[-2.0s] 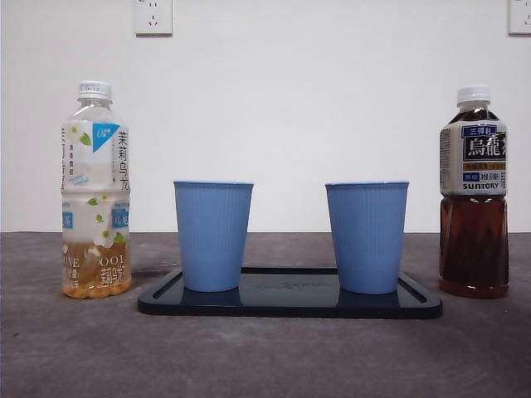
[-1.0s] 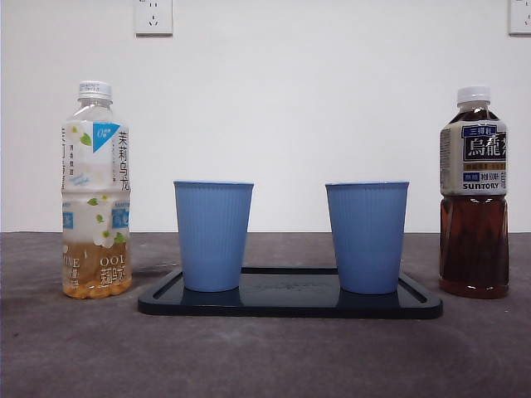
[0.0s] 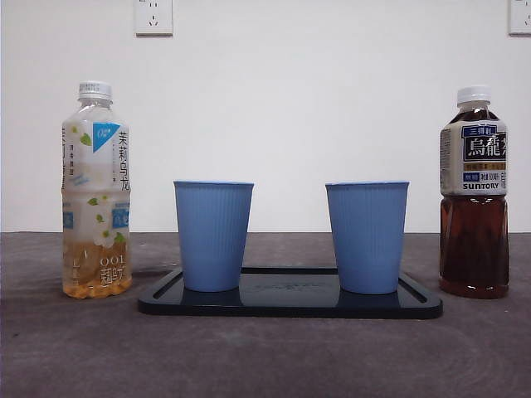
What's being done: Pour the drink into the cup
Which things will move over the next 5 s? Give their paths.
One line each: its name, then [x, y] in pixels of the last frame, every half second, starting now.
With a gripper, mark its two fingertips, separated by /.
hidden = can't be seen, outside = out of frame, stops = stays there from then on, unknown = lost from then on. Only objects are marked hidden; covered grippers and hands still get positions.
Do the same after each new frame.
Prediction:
dark oolong tea bottle: [474, 194] [474, 194] [474, 194] [474, 194] [474, 194] [474, 194] [475, 194] [484, 182] [493, 135] [489, 116] [471, 122]
left gripper: outside outside outside outside [47, 1]/[0, 41] [42, 8]/[0, 49] [38, 12]/[0, 54] [38, 12]/[0, 54] [38, 11]/[0, 52] [35, 4]/[0, 46] [36, 4]/[0, 46]
right gripper: outside outside outside outside [476, 95]/[529, 120] [449, 139]/[514, 159] [430, 180]/[500, 194] [441, 178]/[504, 182] [454, 145]/[512, 130] [471, 149]/[502, 110] [474, 165]/[476, 120]

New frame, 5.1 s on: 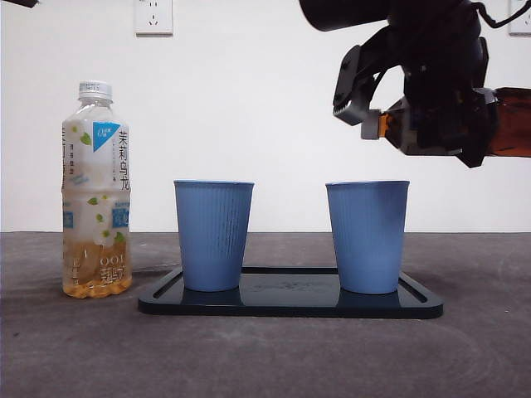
dark oolong tea bottle: [468, 123] [472, 121] [480, 116] [495, 79] [508, 2] [490, 128] [475, 192] stops
left gripper: [36, 4]/[0, 46] [39, 4]/[0, 46] [38, 6]/[0, 48] [35, 9]/[0, 50] [34, 11]/[0, 52] [33, 12]/[0, 53] [34, 11]/[0, 52] [33, 11]/[0, 52] [33, 16]/[0, 58] [84, 35]/[7, 76] [119, 124]/[44, 154]
right gripper: [474, 167]/[473, 122] [483, 163]/[477, 119] [490, 159]/[486, 115] [488, 110]/[507, 78] [461, 2]/[529, 0] [445, 130]/[512, 128] [434, 188]/[497, 188] [434, 181]/[500, 183] [446, 124]/[517, 129] outside outside

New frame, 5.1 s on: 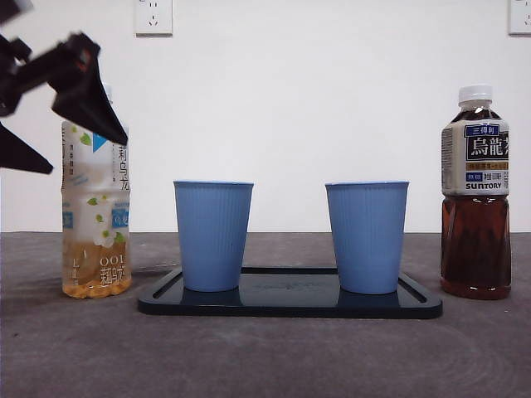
white-labelled jasmine tea bottle: [96, 192] [96, 192] [96, 192] [88, 179] [67, 124] [64, 107] [73, 125] [77, 137] [76, 139] stops
left gripper: [126, 142]/[51, 170] [151, 168]/[76, 189] [146, 183]/[78, 198] [130, 170]/[69, 180] [112, 118]/[45, 119] [105, 108]/[40, 89] [106, 147]/[61, 111] [98, 170]/[72, 129] [84, 179]/[71, 137] [76, 179]/[67, 136] [77, 180]/[69, 137]

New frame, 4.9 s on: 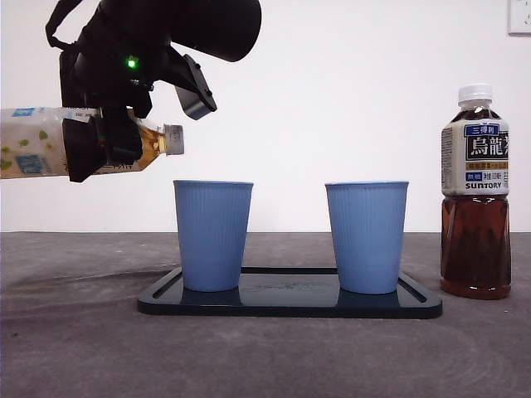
white-labelled jasmine tea bottle: [71, 142] [79, 130] [88, 130] [96, 126] [88, 79] [85, 97] [90, 158] [105, 190] [102, 192] stops
left gripper: [76, 182]/[68, 138] [87, 169]/[77, 126] [99, 168]/[86, 125] [121, 158]/[88, 119] [131, 93]/[71, 69] [130, 101]/[64, 94] [131, 154]/[70, 163] [144, 184]/[84, 193] [142, 187]/[82, 193] [146, 174]/[76, 181] [136, 138]/[61, 149]

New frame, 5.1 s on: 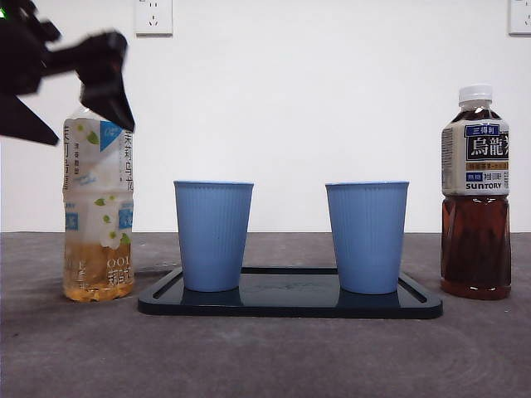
left gripper: [133, 129]/[57, 142] [43, 10]/[3, 32] outside outside outside outside outside outside outside outside outside

